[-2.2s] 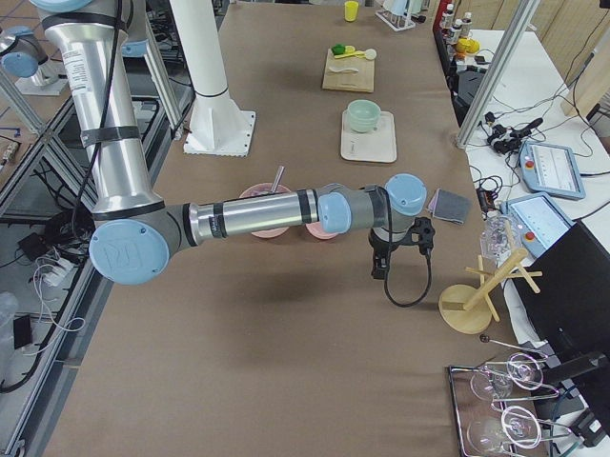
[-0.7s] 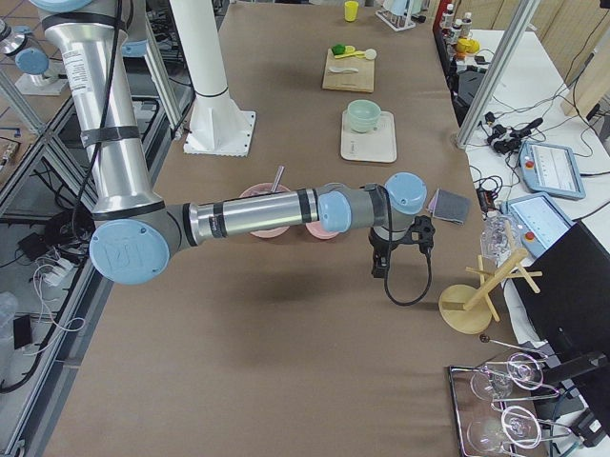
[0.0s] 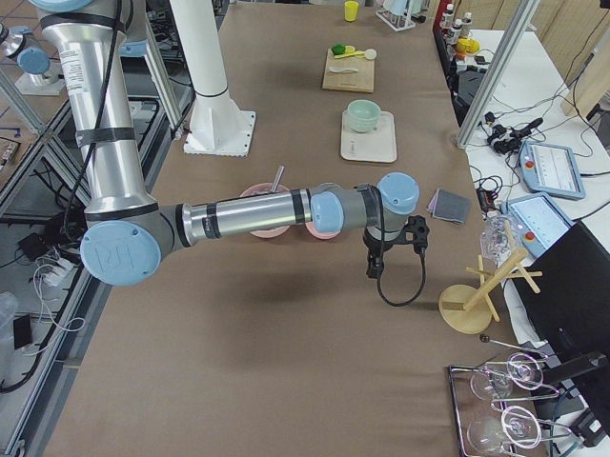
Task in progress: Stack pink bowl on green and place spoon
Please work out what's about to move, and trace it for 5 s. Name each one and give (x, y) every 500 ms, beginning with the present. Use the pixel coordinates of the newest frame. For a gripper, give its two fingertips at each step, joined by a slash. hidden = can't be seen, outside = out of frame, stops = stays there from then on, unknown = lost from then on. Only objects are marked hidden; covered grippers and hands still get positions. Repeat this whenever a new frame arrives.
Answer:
robot's left gripper: outside/(346, 0) outside/(346, 0) outside/(346, 1) outside/(346, 1) outside/(346, 1) outside outside outside stops
robot's right gripper: (370, 243)/(371, 273) (369, 243)/(370, 273) (370, 242)/(371, 272) (369, 243)/(370, 273) (369, 243)/(370, 273) (372, 237)/(373, 267) (372, 207)/(379, 233) (351, 202)/(356, 227) (330, 217)/(334, 241) (325, 224)/(329, 243) (327, 234)/(327, 237)

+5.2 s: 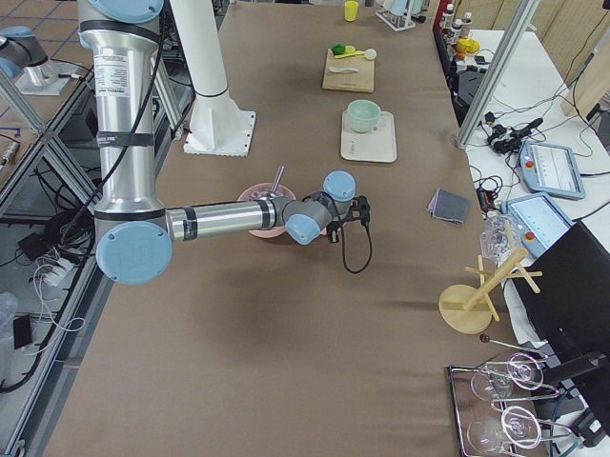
small pink bowl: (325, 218) (355, 187) (368, 166) (378, 147) (382, 136) (381, 131) (380, 130) (380, 127) (381, 122) (378, 114) (373, 106)
robot's left gripper: outside/(360, 1) outside/(365, 6) (364, 20)/(365, 27) (355, 44)/(358, 53) (350, 61)/(353, 70) (347, 68)/(349, 76) (347, 71)/(348, 76) (346, 72)/(347, 73) (346, 68)/(346, 70) (352, 62)/(353, 63) (353, 62)/(354, 63)
robot's right gripper: (330, 233)/(330, 234) (353, 204)/(353, 205) (373, 174)/(373, 175) (379, 158)/(379, 159) (379, 147)/(379, 148) (378, 142)/(378, 143) (378, 141)/(378, 142) (378, 140)/(378, 141) (378, 136)/(378, 137) (381, 124)/(381, 125) (378, 108)/(378, 109)

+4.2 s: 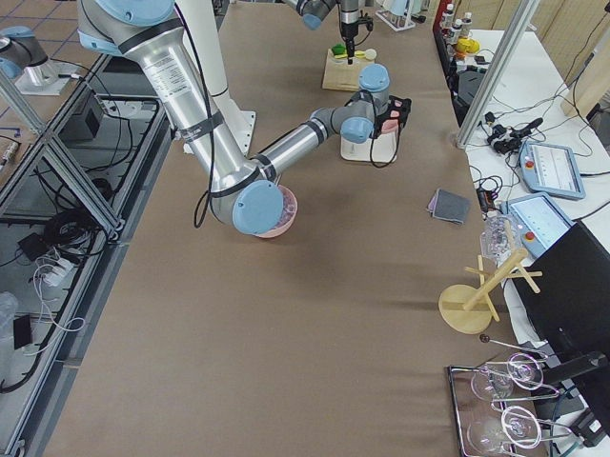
small pink bowl: (381, 120) (376, 112) (371, 103) (367, 99) (365, 102) (363, 104) stops
white spoon: (344, 63) (346, 61) (348, 58) (349, 57) (349, 57) (349, 57) (349, 57) (349, 57) (358, 60) (373, 66) (384, 70)
robot's left gripper: (349, 65)/(349, 67) (353, 62)/(353, 63) (353, 62)/(354, 64) (353, 63)/(354, 64) (353, 63)/(354, 64) (353, 63)/(354, 64) (353, 63)/(354, 64) (353, 63)/(354, 65) (355, 64)/(355, 65) (369, 66)/(370, 66) (388, 77)/(389, 78)
robot's right gripper: (379, 133)/(378, 133) (382, 118)/(382, 119) (373, 106)/(373, 107) (364, 108)/(363, 108) (363, 110)/(362, 111) (360, 112)/(360, 112) (360, 112)/(359, 113) (360, 112)/(359, 115) (365, 104)/(359, 119) (367, 108)/(361, 128) (367, 123)/(363, 144)

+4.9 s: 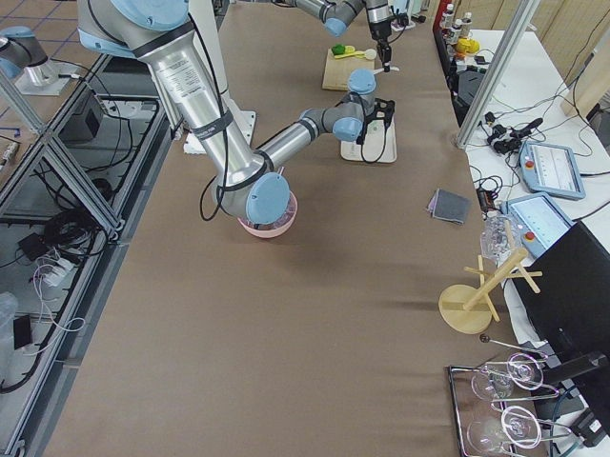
white spoon: (384, 70) hidden hidden hidden hidden hidden hidden (376, 107) stops
robot's left gripper: (385, 73)/(386, 74) (389, 87)/(390, 87) (382, 94)/(383, 95) (379, 91)/(382, 94) (382, 70)/(385, 74) (392, 28)/(389, 39) (382, 11)/(376, 22) (374, 13)/(369, 23) (370, 13)/(366, 24) (363, 4)/(359, 14) outside/(361, 1)
robot's right gripper: (366, 121)/(362, 142) (370, 124)/(366, 145) (371, 125)/(367, 146) (373, 128)/(369, 150) (384, 148)/(381, 172) (396, 204)/(397, 229) (385, 257)/(390, 284) (372, 280)/(376, 311) (369, 285)/(372, 317) (365, 287)/(367, 319) (365, 280)/(366, 312)

